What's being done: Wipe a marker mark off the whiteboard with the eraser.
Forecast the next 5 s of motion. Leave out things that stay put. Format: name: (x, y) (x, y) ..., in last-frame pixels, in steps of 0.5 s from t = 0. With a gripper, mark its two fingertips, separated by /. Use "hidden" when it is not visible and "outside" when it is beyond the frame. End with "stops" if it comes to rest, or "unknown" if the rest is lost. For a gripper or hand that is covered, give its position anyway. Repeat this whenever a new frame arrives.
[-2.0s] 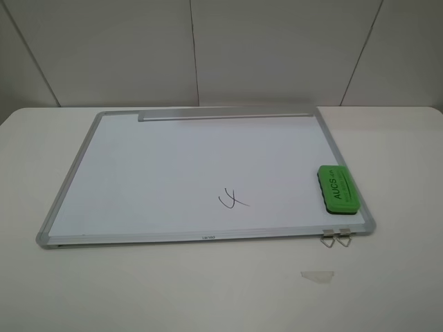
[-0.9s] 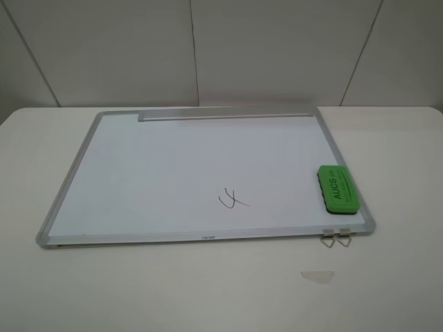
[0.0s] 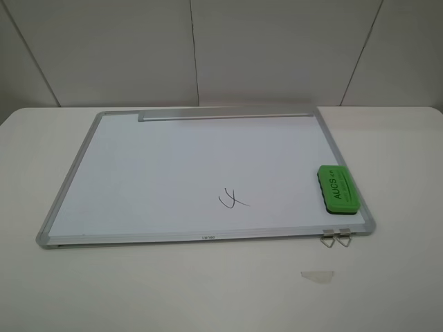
black robot gripper: outside outside (420, 171)/(442, 170) (366, 151)/(423, 153) (324, 165)/(372, 161) (314, 176)/(358, 172) (314, 183)/(357, 177) (309, 183)/(352, 178) (308, 178)/(351, 174) (314, 174)/(359, 169) (316, 176)/(360, 173)

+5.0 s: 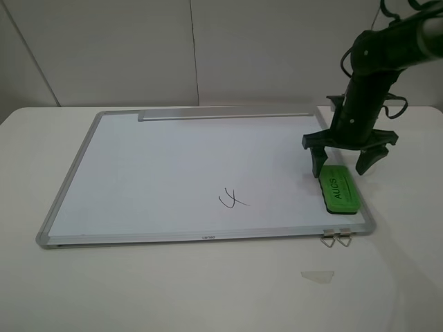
green whiteboard eraser: (338, 190) (338, 190) (339, 190) (339, 190) (344, 167) (289, 177) (232, 202) (220, 201) (221, 192) (258, 170) (227, 186)
black robot gripper: (316, 176)/(360, 174) (312, 184)/(355, 182) (319, 187)/(352, 183) (319, 187)/(352, 183) (322, 165)/(357, 160) (266, 176)/(299, 164) (209, 205)/(237, 185) (199, 207)/(225, 187) (201, 198)/(227, 179) (239, 172)/(264, 158) (206, 188)/(233, 173)

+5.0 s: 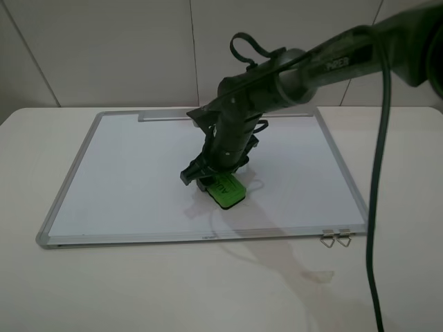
green whiteboard eraser: (224, 187) (211, 197) (238, 184) (251, 194) (237, 204) (231, 205) (231, 202) (230, 195) (227, 182) (231, 173) (236, 165)
black robot gripper: (203, 190)/(230, 174) (190, 201)/(217, 182) (219, 188)/(245, 171) (230, 199)/(257, 179) (216, 210)/(242, 188) (210, 212)/(236, 190) (210, 208)/(236, 186) (209, 200)/(235, 180) (207, 186)/(233, 169) (211, 176)/(237, 161) (217, 167)/(243, 154)

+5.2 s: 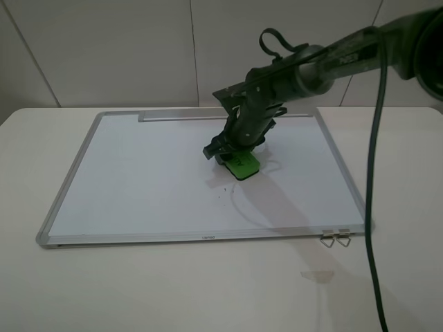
green whiteboard eraser: (239, 161) (208, 178) (208, 180) (212, 183) (229, 196) (218, 188) (213, 182) (260, 169) (318, 160) (321, 169) (325, 177)
black robot gripper: (220, 163)/(246, 150) (189, 183)/(214, 165) (189, 184)/(214, 167) (192, 187)/(217, 171) (209, 203)/(235, 183) (198, 193)/(224, 176) (192, 186)/(219, 169) (240, 173)/(267, 157) (296, 160)/(327, 149) (299, 167)/(332, 158) (302, 174)/(336, 167)

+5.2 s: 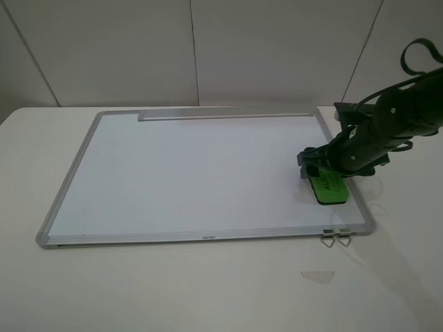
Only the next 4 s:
black robot gripper: (304, 177)/(338, 171) (335, 178)/(384, 174) (413, 212)/(442, 210) outside outside outside outside outside outside

